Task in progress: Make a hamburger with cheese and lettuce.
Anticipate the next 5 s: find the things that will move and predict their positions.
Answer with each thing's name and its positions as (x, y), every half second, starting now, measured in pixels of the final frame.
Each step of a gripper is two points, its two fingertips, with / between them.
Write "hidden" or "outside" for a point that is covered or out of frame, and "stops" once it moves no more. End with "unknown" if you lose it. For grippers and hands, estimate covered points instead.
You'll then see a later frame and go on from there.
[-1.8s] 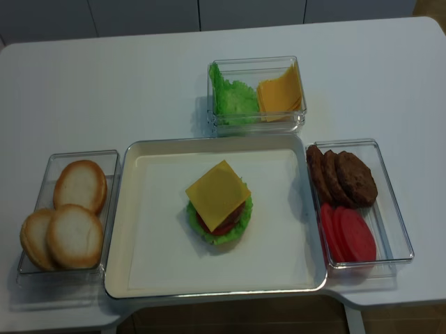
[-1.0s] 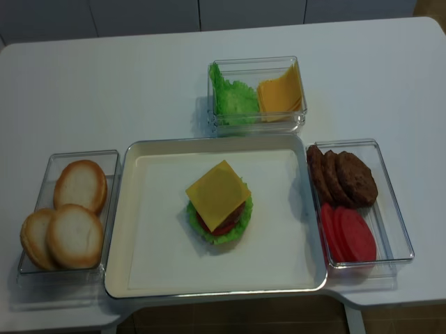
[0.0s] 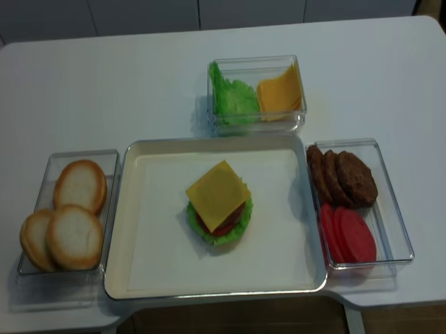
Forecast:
sesame top bun: (46, 239) (46, 239) (46, 239) (46, 239) (46, 239) (47, 239) (47, 239) (38, 231) (13, 217) (0, 183) (37, 184)
toasted bun half: (75, 236) (75, 236) (75, 236) (75, 236) (75, 236) (75, 236) (75, 236) (74, 234) (67, 236) (63, 239) (63, 239)
black robot gripper: outside (37, 203)/(3, 225) (32, 208)/(1, 231) (38, 219)/(8, 243) (43, 228)/(16, 248) (40, 234)/(21, 248) (38, 237)/(22, 247) (27, 229)/(11, 239) outside outside outside

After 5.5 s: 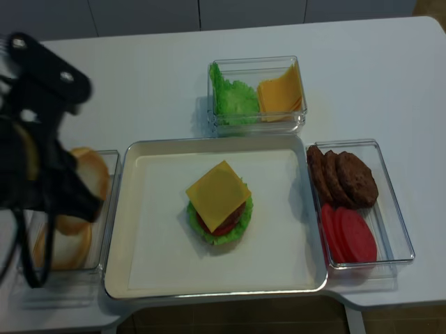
sesame top bun: (78, 191) hidden hidden hidden hidden hidden hidden hidden (208, 179) hidden (211, 183)
black robot gripper: (70, 183)/(53, 192) (134, 184)/(121, 195) (178, 174)/(171, 189) (189, 175)/(183, 191) (201, 177)/(195, 192) (212, 178)/(207, 193) (213, 180)/(208, 195) (212, 180)/(207, 196) (208, 179)/(205, 194) (209, 180)/(205, 196) (211, 183)/(207, 199)

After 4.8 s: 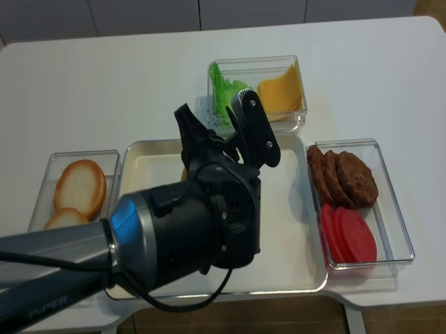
black robot gripper: (210, 182)/(207, 198) (212, 185)/(208, 200) (213, 187)/(210, 202) (215, 188)/(211, 203) (215, 186)/(211, 207) (216, 177)/(211, 215) (216, 172)/(210, 220) (201, 162)/(194, 197) (175, 146)/(166, 160) (157, 137)/(145, 134) (169, 154)/(151, 152)

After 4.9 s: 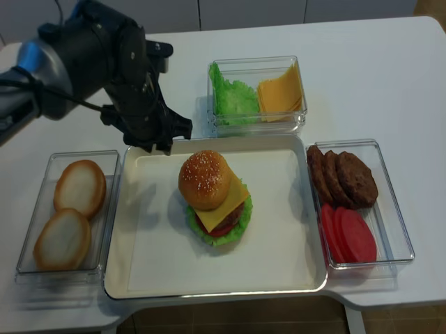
sesame top bun: (205, 180) (205, 180) (206, 180) (207, 181) (212, 185) stops
black robot gripper: (168, 154)/(150, 152) (177, 153)/(159, 151) (182, 157)/(165, 156) (187, 161)/(171, 160) (192, 168)/(177, 166) (193, 173)/(177, 171) (157, 150)/(140, 150) (117, 124)/(98, 125) (73, 99)/(51, 100) (28, 128)/(7, 131) outside

